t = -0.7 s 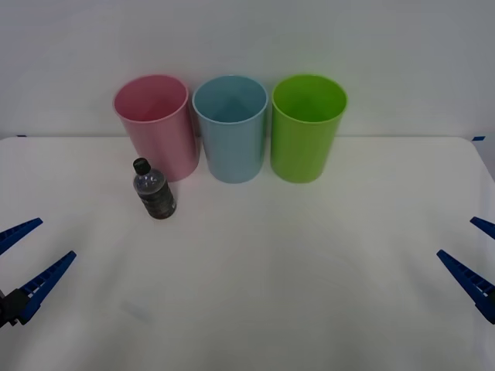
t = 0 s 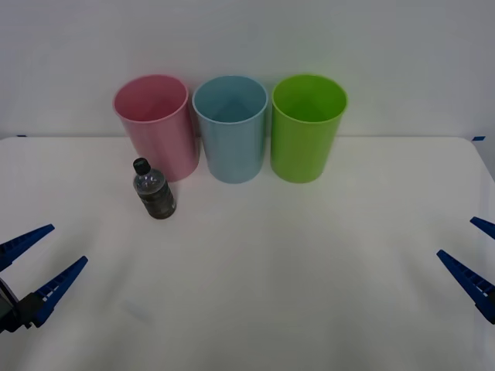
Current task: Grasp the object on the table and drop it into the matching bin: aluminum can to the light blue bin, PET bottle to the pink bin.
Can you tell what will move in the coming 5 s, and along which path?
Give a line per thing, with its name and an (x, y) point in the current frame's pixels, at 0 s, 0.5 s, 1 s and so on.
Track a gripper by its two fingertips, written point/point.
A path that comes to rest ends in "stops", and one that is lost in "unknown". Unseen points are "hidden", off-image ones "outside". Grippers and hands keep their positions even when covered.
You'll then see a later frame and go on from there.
dark PET bottle with black cap: (155, 191) (155, 191) (155, 191) (155, 191) (155, 191) (155, 191) (155, 191) (157, 191) (156, 193) (140, 198) (106, 196)
robot's left gripper: (83, 259)/(52, 229) (103, 260)/(65, 234) (126, 253)/(88, 231) (150, 235)/(112, 216) (165, 217)/(128, 201) (173, 204)/(136, 190) (182, 197)/(145, 184) (183, 195)/(149, 183) (168, 190)/(161, 187) (153, 195)/(146, 192) (120, 194)/(112, 192)

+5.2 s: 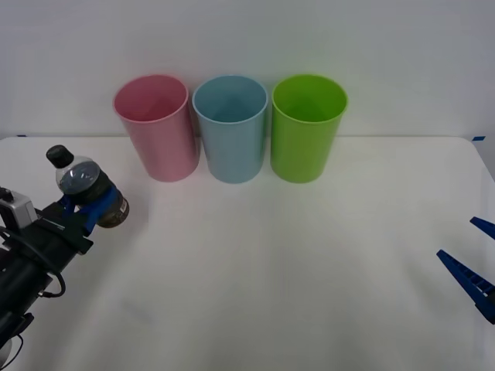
dark PET bottle with black cap: (90, 189) (55, 130) (71, 66) (90, 56) (110, 46) (130, 41) (155, 108) (160, 126) stops
robot's left gripper: (105, 184)/(97, 181) (72, 122)/(64, 121) (88, 64)/(80, 63) (116, 45)/(108, 44) (136, 35)/(127, 34) (145, 38)/(125, 34) (162, 43)/(117, 35) (150, 60)/(108, 53) (125, 93)/(87, 84) (87, 152)/(54, 133) (48, 209)/(17, 178)

